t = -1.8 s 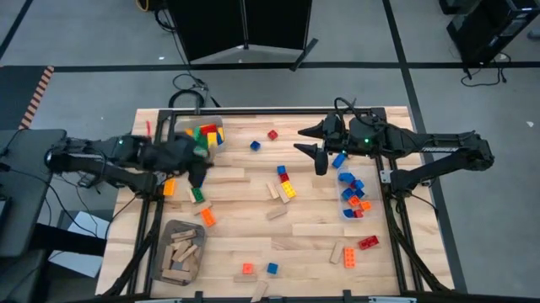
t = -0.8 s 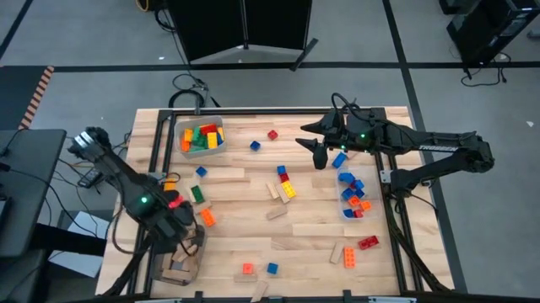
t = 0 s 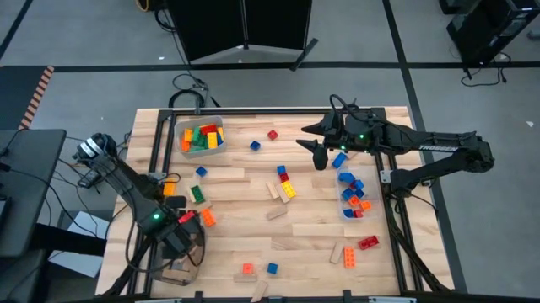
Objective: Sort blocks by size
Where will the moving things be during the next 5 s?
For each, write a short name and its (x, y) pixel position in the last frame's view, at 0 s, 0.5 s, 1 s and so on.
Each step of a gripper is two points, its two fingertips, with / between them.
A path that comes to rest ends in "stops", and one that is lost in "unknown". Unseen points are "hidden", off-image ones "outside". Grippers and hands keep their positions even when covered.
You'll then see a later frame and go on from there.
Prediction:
robot's left gripper: (183, 224)/(182, 235) (199, 214)/(199, 225) (216, 167)/(222, 177) (240, 169)/(241, 180) (226, 153)/(228, 163) (216, 147)/(218, 158) (204, 139)/(207, 150) stops
robot's right gripper: (296, 141)/(301, 130) (296, 141)/(301, 130) (295, 140)/(300, 130) (283, 136)/(289, 126) (263, 142)/(270, 130) (250, 148)/(259, 135) (250, 149)/(258, 139) (254, 149)/(258, 137) (257, 153)/(258, 142) (255, 162)/(257, 153) (243, 153)/(248, 148)

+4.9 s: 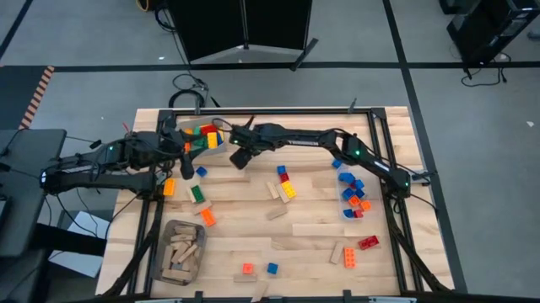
small blue brick: hidden hidden (333, 169) (326, 166) (321, 164) (321, 164) (321, 164) (321, 165) (331, 164) hidden hidden
robot's left gripper: (205, 137)/(209, 147) (202, 139)/(206, 149) (199, 138)/(203, 148) (199, 137)/(203, 147) (199, 138)/(203, 147) (199, 138)/(204, 148) (201, 138)/(205, 148) (205, 138)/(209, 148) (206, 134)/(210, 144) (212, 136)/(216, 146) (222, 142)/(227, 151)
robot's right gripper: (243, 153)/(250, 148) (243, 139)/(246, 137) (257, 152)/(258, 152) (282, 136)/(282, 136) (315, 150)/(318, 148) (310, 160)/(322, 153) (316, 170)/(328, 161) (318, 170)/(323, 166) (318, 162)/(325, 159) (340, 184)/(348, 181) (346, 195)/(357, 190)

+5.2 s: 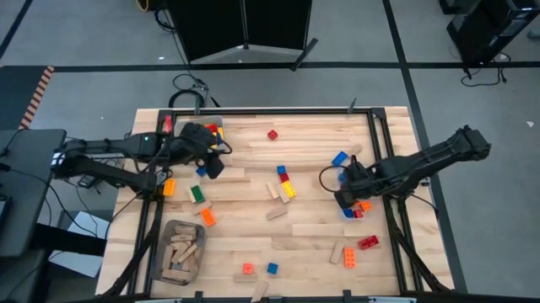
green brick: (197, 194) (197, 194) (197, 194) (197, 194) (197, 195) (198, 193) (202, 189) (208, 187) (209, 186) (209, 186) hidden
robot's left gripper: (219, 142)/(225, 151) (204, 148)/(212, 154) (194, 158)/(206, 163) (192, 169)/(207, 179) (190, 181)/(200, 195) (192, 181)/(200, 197) (202, 171)/(210, 186) (202, 178)/(217, 187) (201, 178)/(219, 181) (199, 182)/(217, 184) (204, 187)/(222, 183)
robot's right gripper: (345, 197)/(357, 191) (343, 188)/(355, 182) (343, 188)/(354, 181) (342, 189)/(353, 181) (339, 191)/(349, 183) (335, 191)/(345, 184) (333, 191)/(343, 185) (333, 191)/(343, 185) (333, 192)/(342, 184) (333, 192)/(342, 184) (332, 200)/(338, 188)

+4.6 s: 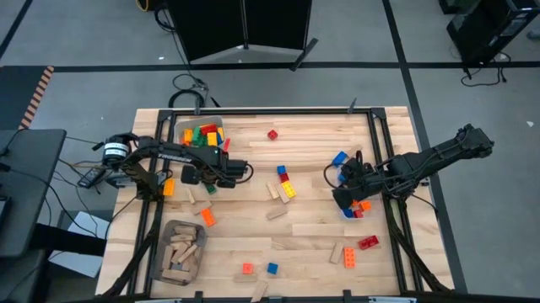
green brick: (209, 186) hidden hidden hidden hidden hidden (195, 140) stops
robot's left gripper: (199, 182)/(217, 184) (206, 187)/(224, 182) (202, 190)/(218, 183) (210, 189)/(218, 185) (213, 176)/(220, 174) (193, 144)/(200, 141) (189, 137)/(198, 137) (184, 135)/(195, 135) (190, 122)/(201, 124) (198, 126)/(208, 130) (201, 131)/(211, 135)
robot's right gripper: (333, 192)/(342, 183) (334, 205)/(338, 193) (336, 212)/(338, 199) (336, 212)/(338, 199) (331, 211)/(334, 199) (313, 197)/(317, 186) (300, 187)/(305, 180) (288, 196)/(294, 190) (284, 174)/(291, 168) (291, 137)/(300, 128) (336, 134)/(344, 124)

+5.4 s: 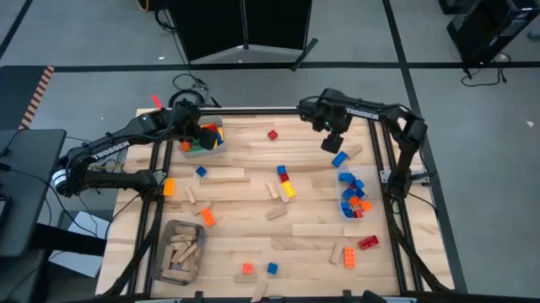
robot's left gripper: (202, 130)/(212, 134) (204, 127)/(214, 132) (208, 123)/(218, 127) (210, 125)/(219, 129) (214, 119)/(223, 122) stops
robot's right gripper: (341, 141)/(346, 130) (361, 155)/(364, 144) (352, 156)/(353, 145) (362, 157)/(360, 147) (345, 154)/(346, 145) (345, 150)/(344, 142) (338, 150)/(335, 142) (327, 147)/(329, 140) (323, 142)/(327, 137) (322, 148)/(321, 141) (323, 148)/(322, 143)

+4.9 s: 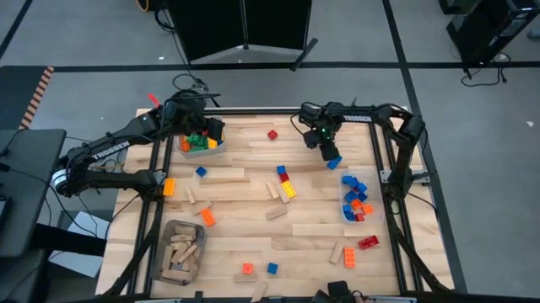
wooden block: hidden hidden hidden hidden hidden hidden (299, 130) (296, 122) (294, 115) (294, 118) (290, 120)
robot's left gripper: (216, 121)/(225, 124) (216, 121)/(225, 124) (216, 121)/(225, 124) (216, 121)/(225, 124) (220, 115)/(228, 118) (221, 115)/(229, 118) (256, 121)/(261, 129) (279, 124)/(285, 137) (296, 120)/(305, 131) (296, 118)/(305, 129) (300, 124)/(303, 127)
robot's right gripper: (325, 150)/(323, 144) (322, 145)/(322, 144) (321, 143)/(321, 135) (325, 151)/(328, 139) (322, 149)/(323, 145) (303, 143)/(305, 138) (295, 133)/(299, 128) (293, 116)/(298, 112) (291, 119)/(295, 113) (292, 124)/(295, 118) (290, 127)/(295, 118)

